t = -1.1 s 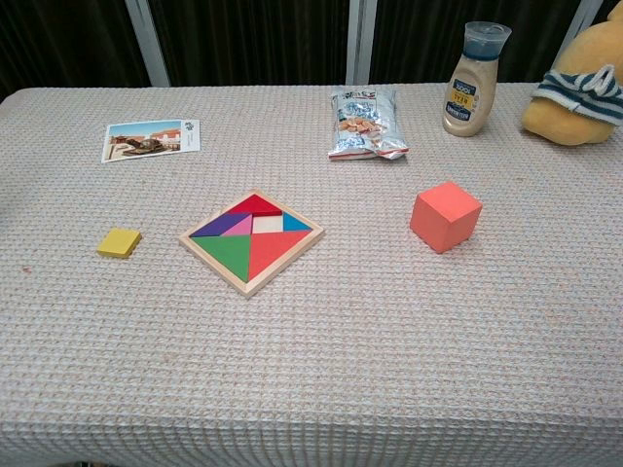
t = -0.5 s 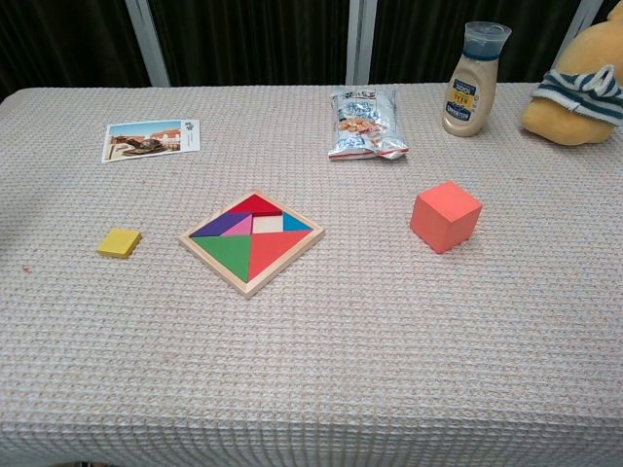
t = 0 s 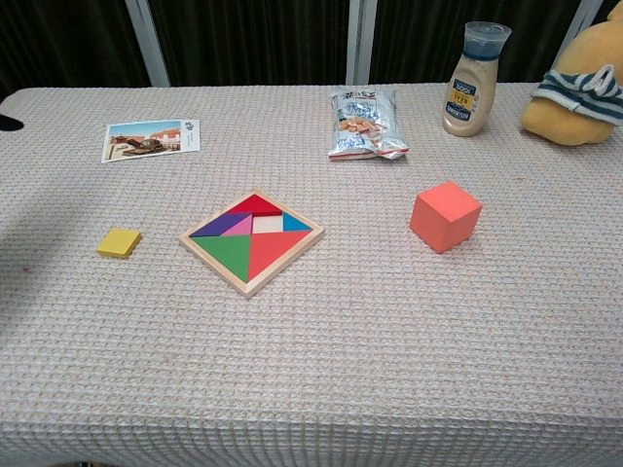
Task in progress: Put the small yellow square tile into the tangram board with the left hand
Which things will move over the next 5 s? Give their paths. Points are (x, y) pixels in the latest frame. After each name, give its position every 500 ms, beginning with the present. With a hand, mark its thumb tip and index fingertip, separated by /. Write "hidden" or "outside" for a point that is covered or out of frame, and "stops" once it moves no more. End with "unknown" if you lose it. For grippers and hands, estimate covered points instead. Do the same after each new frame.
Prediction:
small yellow square tile: (119, 242) (119, 242) (119, 242) (119, 242) (119, 242) (131, 231) (162, 210) (206, 207) (233, 208) (248, 216) (254, 219)
left hand: (0, 248)/(23, 125) (83, 262)/(121, 156) (107, 270)/(138, 197) (117, 263)/(142, 211) (117, 257)/(134, 226) (127, 245)/(145, 218) (158, 222)/(175, 197) (205, 220)/(215, 195) (236, 220)/(240, 195) (252, 229)/(254, 203) (259, 232)/(261, 206)

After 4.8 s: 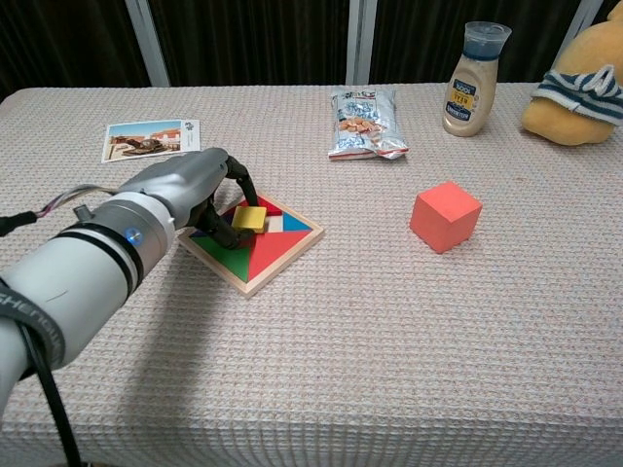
small yellow square tile: (249, 219) (262, 218) (263, 219) (263, 217) (263, 216) (264, 220) stops
left hand: (253, 233)/(255, 206) (267, 231)/(269, 205) (268, 231)/(269, 207) (268, 226)/(274, 193) (263, 231)/(271, 198) (254, 235)/(263, 206) (256, 227)/(265, 200) (272, 237)/(278, 171) (273, 230)/(278, 164) (271, 214)/(276, 148) (249, 186)/(254, 116)

